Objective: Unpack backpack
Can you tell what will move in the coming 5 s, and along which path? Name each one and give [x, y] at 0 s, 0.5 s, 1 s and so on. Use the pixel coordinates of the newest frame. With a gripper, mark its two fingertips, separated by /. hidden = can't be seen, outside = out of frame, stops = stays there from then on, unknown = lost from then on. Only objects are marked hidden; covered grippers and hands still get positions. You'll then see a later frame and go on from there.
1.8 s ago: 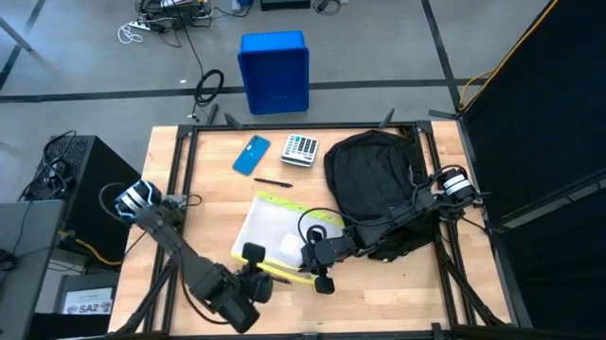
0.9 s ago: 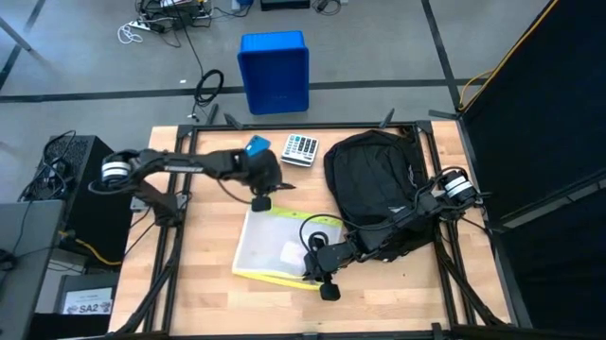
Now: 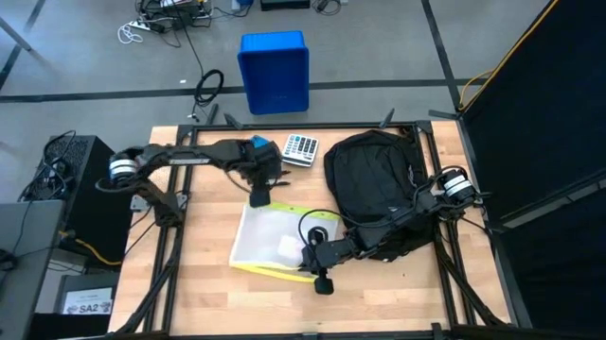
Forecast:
mesh zipper pouch with yellow trim: [285, 241] [283, 237] [282, 235] [285, 237] [289, 240] [292, 240] [294, 239] [294, 238] [294, 235] stops
robot's left gripper: [268, 183]/[269, 190] [283, 248]/[281, 257] [282, 274]/[282, 283] [284, 259]/[286, 268] [285, 251]/[288, 265] [285, 250]/[288, 265] [286, 251]/[290, 266] [287, 246]/[292, 265] [286, 244]/[292, 266] [293, 252]/[297, 275] [281, 243]/[284, 265]
robot's right gripper: [299, 269]/[299, 269] [292, 263]/[292, 263] [289, 261]/[289, 261] [290, 268]/[290, 268] [292, 275]/[292, 274] [299, 276]/[297, 268] [309, 245]/[309, 244] [306, 244]/[306, 244] [308, 236]/[308, 236] [312, 238]/[312, 238] [313, 236]/[313, 236]

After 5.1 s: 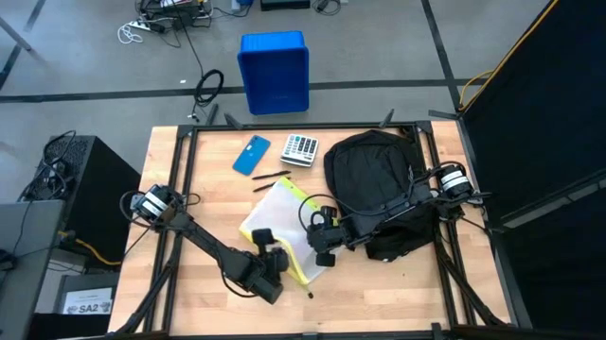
robot's left gripper: [278, 241]/[281, 262] [282, 243]/[285, 263] [280, 242]/[283, 260] [286, 241]/[288, 258] [289, 255]/[289, 273] [287, 247]/[289, 265] [293, 247]/[293, 266] [296, 248]/[296, 267] [297, 250]/[296, 270] [290, 251]/[290, 270] [291, 250]/[291, 268]
robot's right gripper: [313, 236]/[313, 236] [314, 237]/[314, 237] [314, 237]/[314, 237] [313, 239]/[313, 239] [310, 237]/[310, 237] [303, 239]/[303, 239] [294, 256]/[294, 241] [288, 256]/[290, 233] [294, 249]/[295, 242] [296, 251]/[296, 251] [296, 261]/[296, 261]

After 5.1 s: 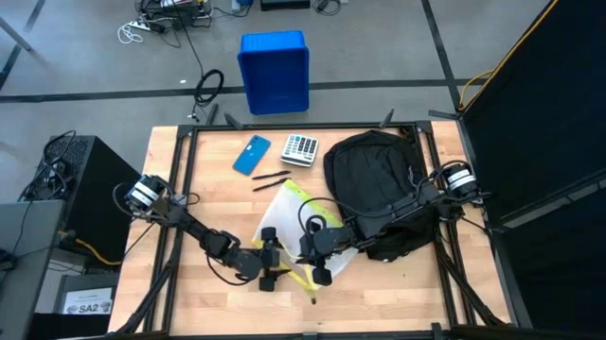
small pink and white box: [303, 253] hidden hidden hidden hidden hidden [305, 276] [304, 273] [302, 269] hidden hidden
robot's left gripper: [292, 250]/[292, 268] [300, 244]/[300, 263] [305, 246]/[301, 264] [305, 248]/[300, 265] [308, 251]/[303, 268] [303, 264]/[298, 282] [305, 268]/[299, 286] [298, 263]/[292, 285] [298, 257]/[291, 282] [299, 249]/[295, 275] [300, 249]/[297, 273]

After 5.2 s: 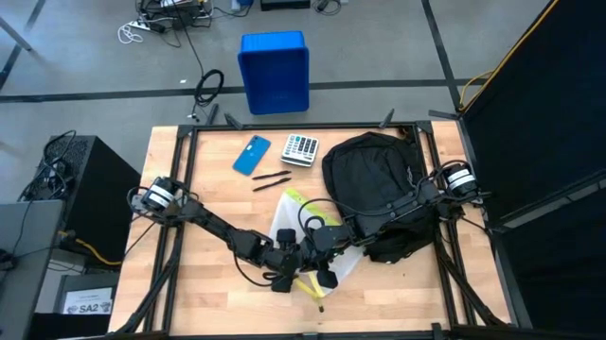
mesh zipper pouch with yellow trim: [311, 243] [306, 247] [304, 249] [303, 249] [303, 249] [303, 249] [304, 246] [301, 247] [302, 251] [297, 250] [293, 249]
small pink and white box: hidden [294, 275] [279, 286] [273, 240] [271, 184] stops
robot's left gripper: [299, 250]/[297, 272] [292, 261]/[290, 278] [271, 279]/[269, 297] [259, 225]/[263, 241] [263, 186]/[269, 197] [256, 176]/[267, 191] [279, 213]/[279, 233] [280, 253]/[282, 275] [300, 261]/[302, 283] [292, 275]/[293, 293] [276, 266]/[279, 282]
robot's right gripper: [300, 273]/[300, 273] [301, 273]/[301, 273] [302, 272]/[302, 272] [303, 273]/[303, 273] [303, 273]/[303, 273] [303, 273]/[303, 273] [299, 267]/[299, 267] [292, 267]/[292, 267] stops

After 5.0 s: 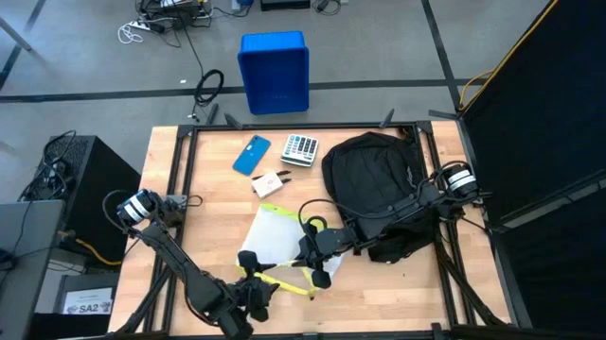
mesh zipper pouch with yellow trim: [293, 249] [291, 246] [292, 246] [299, 244] [303, 241] [305, 239] [303, 237] [304, 234] stops
robot's left gripper: [276, 266]/[279, 282] [292, 292]/[294, 309] [296, 268]/[299, 282] [297, 264]/[300, 278] [305, 253]/[308, 267] [305, 255]/[308, 268] [305, 255]/[307, 269] [306, 251]/[309, 267] [308, 240]/[313, 259] [317, 240]/[321, 259] [313, 242]/[316, 252]
robot's right gripper: [292, 264]/[292, 264] [291, 263]/[291, 263] [293, 266]/[293, 266] [294, 268]/[294, 268] [294, 268]/[294, 268] [301, 277]/[298, 266] [320, 274]/[317, 260] [330, 238]/[330, 236] [324, 239]/[324, 238] [317, 248]/[317, 247] [316, 249]/[316, 248]

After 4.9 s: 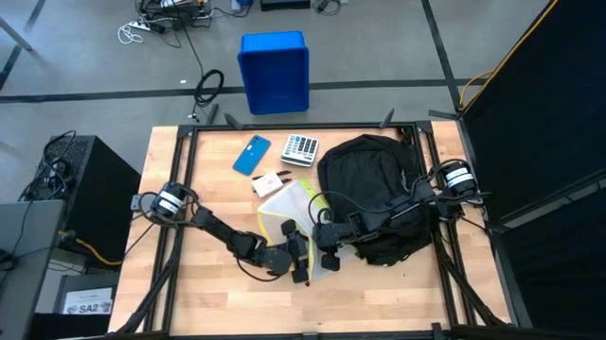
robot's left gripper: [313, 241]/[317, 254] [314, 252]/[314, 252] [300, 260]/[300, 260] [298, 259]/[299, 263] [298, 249]/[301, 264] [298, 243]/[302, 259] [298, 245]/[302, 259] [293, 256]/[295, 271] [277, 281]/[276, 298] [278, 338]/outside outside

